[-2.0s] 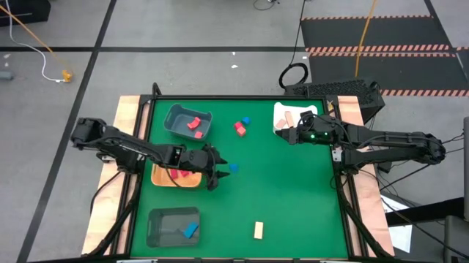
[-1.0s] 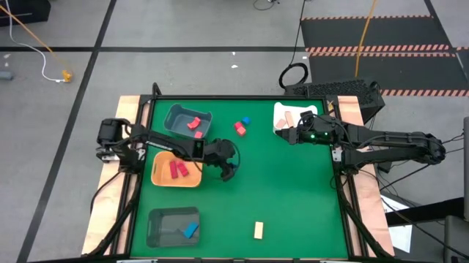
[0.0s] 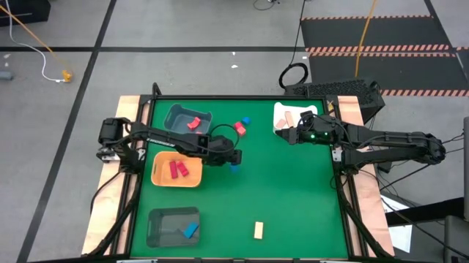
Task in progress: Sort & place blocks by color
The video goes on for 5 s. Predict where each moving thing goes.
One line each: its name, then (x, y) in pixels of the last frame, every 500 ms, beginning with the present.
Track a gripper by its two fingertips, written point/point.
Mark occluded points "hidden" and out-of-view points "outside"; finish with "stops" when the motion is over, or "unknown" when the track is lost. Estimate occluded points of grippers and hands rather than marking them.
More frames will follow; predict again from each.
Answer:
blue cube: (234, 167) (234, 167) (234, 167) hidden (240, 164) (241, 164) (243, 164) (243, 165) (246, 164) (239, 173) (211, 198)
robot's left gripper: (227, 163)/(239, 162) (228, 170)/(241, 167) (233, 170)/(245, 166) (234, 161)/(245, 161) (241, 157)/(247, 165) (238, 156)/(243, 165) (239, 159)/(245, 167) (240, 160)/(244, 166) (249, 163)/(252, 167) (247, 162)/(249, 168) (218, 187)/(220, 192)

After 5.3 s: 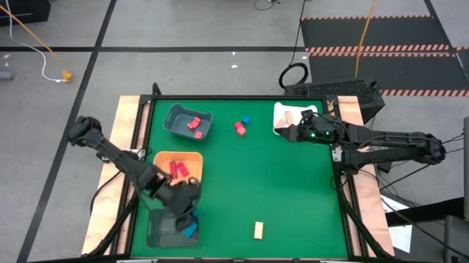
blue cube: (194, 214) (185, 219) (177, 224) stops
robot's left gripper: (195, 212)/(197, 218) (172, 223)/(173, 231) (176, 214)/(178, 224) (187, 192)/(188, 202) (214, 152)/(215, 162) (232, 134)/(235, 142) (236, 127)/(241, 134) (238, 124)/(246, 136) (238, 124)/(245, 135) (239, 127)/(245, 139) (240, 129)/(245, 142)

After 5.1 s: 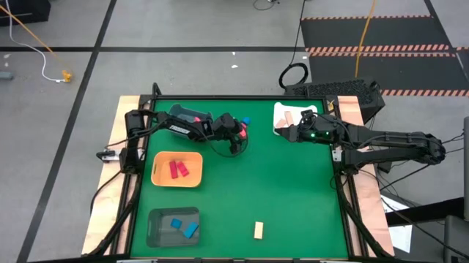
pink cube: (242, 132) (242, 133) (243, 134) (243, 135) (245, 136) (247, 135) (245, 126) (223, 117) hidden hidden hidden
robot's left gripper: (240, 128)/(245, 141) (241, 131)/(246, 144) (242, 130)/(246, 142) (243, 133)/(246, 141) (244, 136)/(246, 143) (244, 137)/(246, 141) (245, 128)/(247, 133) (221, 115)/(225, 119) (205, 122)/(209, 126) (193, 122)/(197, 125) (193, 124)/(198, 126)

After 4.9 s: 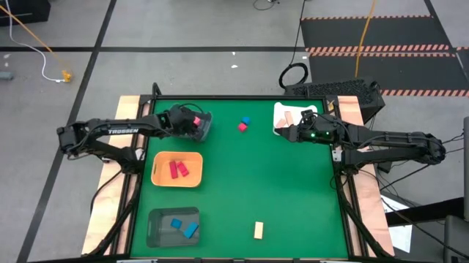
robot's left gripper: (193, 123)/(198, 126) (194, 121)/(201, 125) (213, 117)/(219, 124) (227, 126)/(231, 135) (236, 130)/(240, 139) (239, 133)/(244, 141) (238, 129)/(244, 136) (237, 124)/(244, 131) (239, 124)/(247, 135) (240, 123)/(248, 133) (239, 126)/(244, 131)

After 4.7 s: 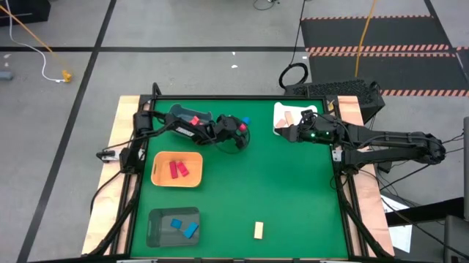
red cube: (242, 127) (242, 127) (239, 131) (223, 137) (213, 141) hidden (189, 167) stops
robot's left gripper: (238, 124)/(246, 133) (240, 127)/(243, 131) (241, 130)/(244, 134) (230, 132)/(233, 136) (202, 147)/(206, 152) (182, 158)/(186, 163) (185, 168)/(190, 172) (185, 168)/(191, 172) (188, 168)/(193, 172) (202, 158)/(207, 163) (220, 140)/(223, 146)

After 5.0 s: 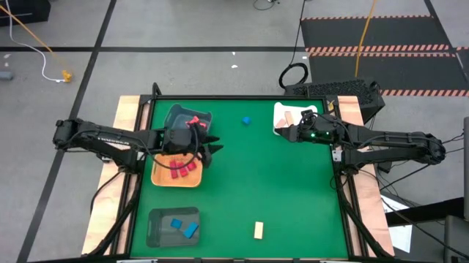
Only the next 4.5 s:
robot's left gripper: (220, 140)/(223, 146) (230, 141)/(232, 148) (238, 135)/(240, 145) (244, 130)/(247, 146) (247, 119)/(247, 135) (245, 111)/(250, 124) (243, 111)/(248, 123) (241, 117)/(244, 130) (234, 118)/(241, 129) (230, 117)/(235, 132)

